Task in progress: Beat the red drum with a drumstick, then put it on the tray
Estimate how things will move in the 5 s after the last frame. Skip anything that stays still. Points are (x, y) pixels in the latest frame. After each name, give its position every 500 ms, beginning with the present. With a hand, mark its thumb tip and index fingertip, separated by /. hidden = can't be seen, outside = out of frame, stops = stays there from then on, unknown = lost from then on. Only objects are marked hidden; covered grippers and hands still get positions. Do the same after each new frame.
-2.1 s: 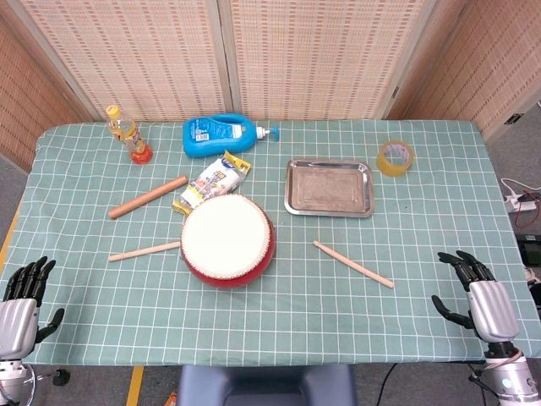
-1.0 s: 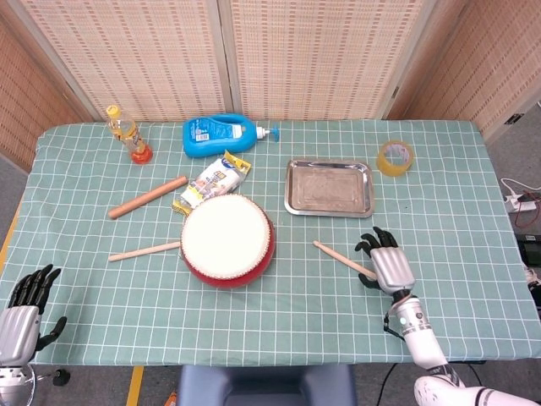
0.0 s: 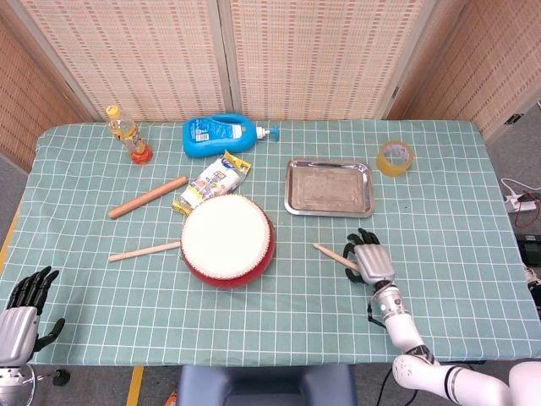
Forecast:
light wooden drumstick: (353, 266) (349, 261) (344, 252) (339, 246) (344, 246) (358, 247) (360, 244) (354, 242) (351, 245) (363, 239) (362, 230)
left robot hand: (63, 319)/(57, 271) (62, 319)/(57, 271) (62, 320)/(58, 272) (63, 321)/(62, 273) (66, 322)/(66, 273) (68, 323)/(70, 274) (68, 325)/(71, 276) stops
right robot hand: (347, 270)/(345, 257) (342, 265)/(339, 255) (341, 256)/(335, 247) (340, 250)/(331, 241) (344, 250)/(333, 243) (354, 256)/(344, 241) (348, 263)/(340, 240) (339, 265)/(336, 246) (337, 268)/(341, 257) (345, 257)/(351, 246) (351, 247)/(351, 234)

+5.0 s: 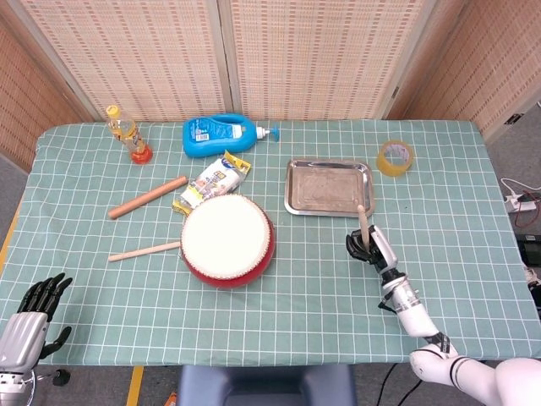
light wooden drumstick: (364, 232) (325, 212) (274, 208) (258, 210) (263, 209) (269, 206) (271, 209) (271, 206) (271, 206) (274, 209) (291, 201)
right robot hand: (353, 249)/(353, 236) (324, 225)/(324, 210) (281, 219)/(277, 207) (263, 220)/(257, 210) (269, 218)/(262, 208) (276, 215)/(269, 205) (278, 217)/(271, 207) (279, 216)/(272, 205) (280, 216)/(273, 205) (281, 219)/(275, 208) (298, 211)/(293, 199)

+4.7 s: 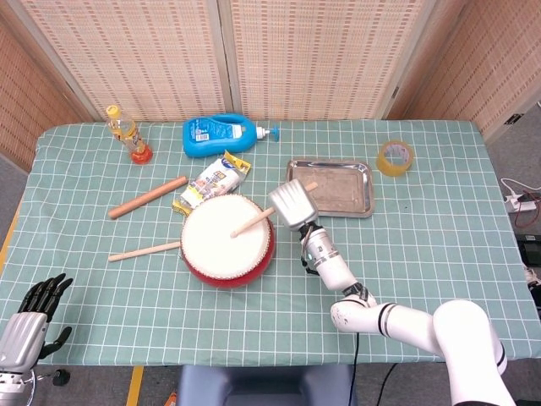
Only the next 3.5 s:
light wooden drumstick: (275, 210) (305, 193) (330, 190) (334, 192) (329, 196) (328, 194) (326, 182) (324, 172)
right robot hand: (281, 219)/(276, 208) (312, 204)/(309, 191) (335, 200)/(335, 186) (338, 202)/(339, 186) (332, 203)/(332, 185) (332, 202)/(334, 162) (338, 200)/(338, 161) (343, 199)/(341, 165)

